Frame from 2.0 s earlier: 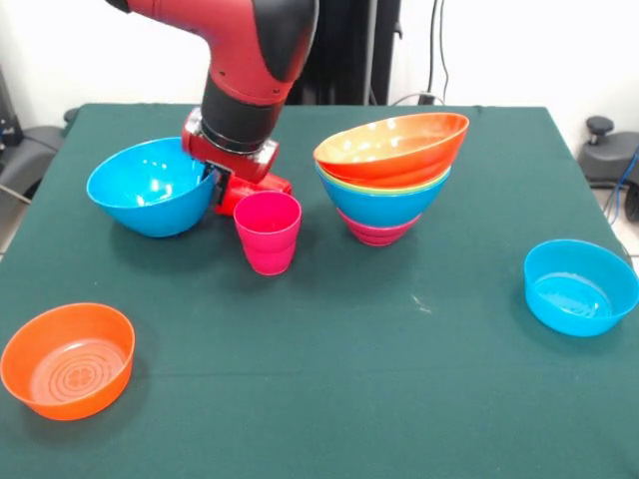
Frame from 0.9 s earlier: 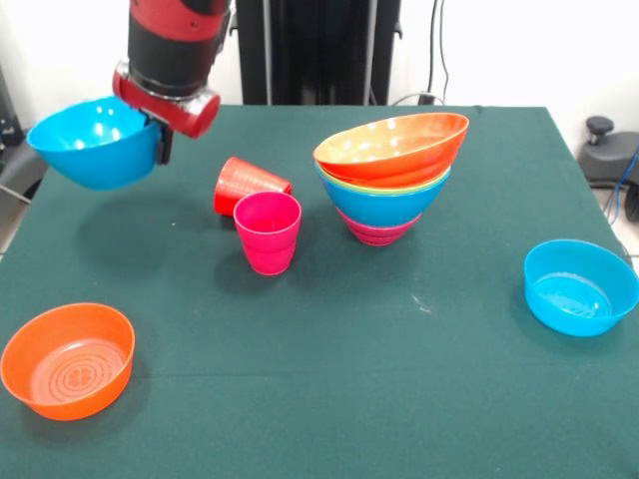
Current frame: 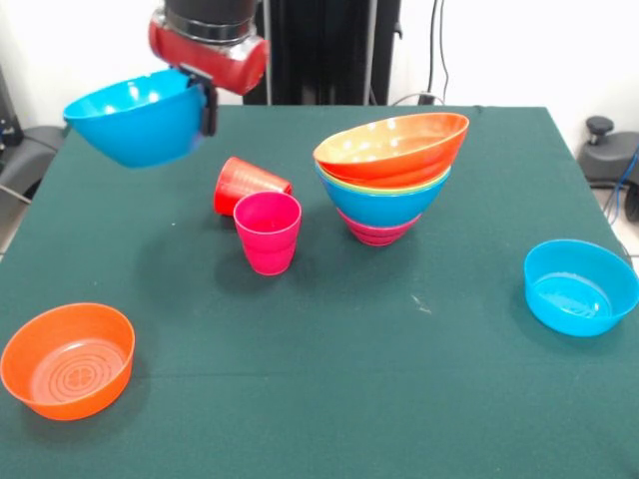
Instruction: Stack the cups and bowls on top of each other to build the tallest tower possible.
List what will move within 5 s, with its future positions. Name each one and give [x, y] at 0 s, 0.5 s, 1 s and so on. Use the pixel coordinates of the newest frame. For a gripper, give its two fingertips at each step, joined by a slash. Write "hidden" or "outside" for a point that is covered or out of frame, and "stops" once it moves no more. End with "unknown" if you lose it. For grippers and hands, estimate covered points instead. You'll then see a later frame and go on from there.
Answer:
large blue bowl: [138, 118] [204, 116] [270, 118] [300, 111] [294, 87] [306, 75] [340, 72] [386, 70] [403, 84] [395, 106] [380, 117]
gripper: [203, 133]/[203, 133] [279, 129]/[279, 129] [339, 131]/[339, 131] [371, 126]/[371, 126] [357, 99]/[357, 99] [362, 88]/[362, 88] [413, 85]/[413, 85] [455, 85]/[455, 85] [464, 102]/[464, 102] [455, 122]/[455, 122] [442, 127]/[423, 118]

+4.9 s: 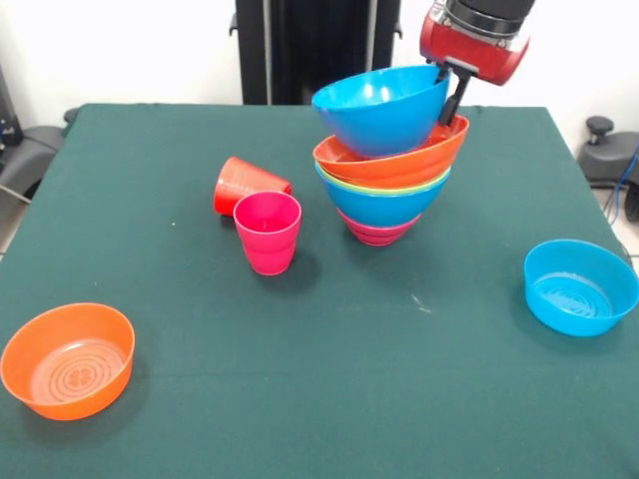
large blue bowl: [381, 111] [377, 130] [366, 125] [378, 133] stops
gripper: [442, 123]/[442, 123] [439, 126]/[405, 111] [415, 104]/[381, 87] [360, 90]/[325, 72] [302, 123]/[267, 105] [236, 155]/[201, 135] [175, 201]/[142, 179] [180, 238]/[146, 216] [177, 278]/[138, 257] [171, 320]/[121, 304] [186, 367]/[130, 358]

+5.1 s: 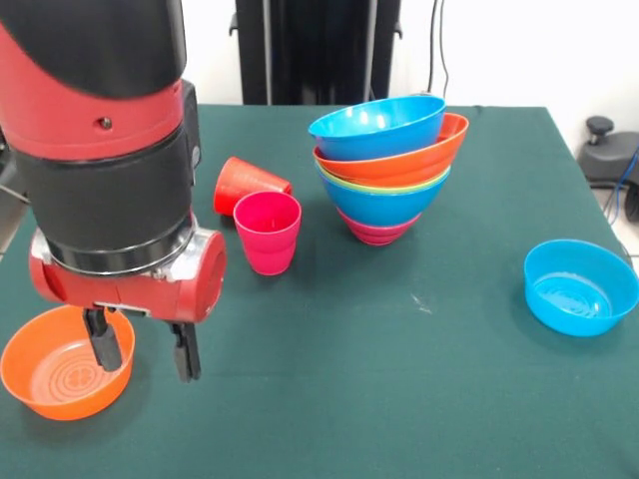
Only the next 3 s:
gripper: [180, 378]/[124, 369] [139, 367]/[85, 355] [124, 323]/[72, 311] [134, 322]/[85, 311] [117, 366]/[70, 355] [123, 370]/[79, 360] [146, 369]/[103, 361]

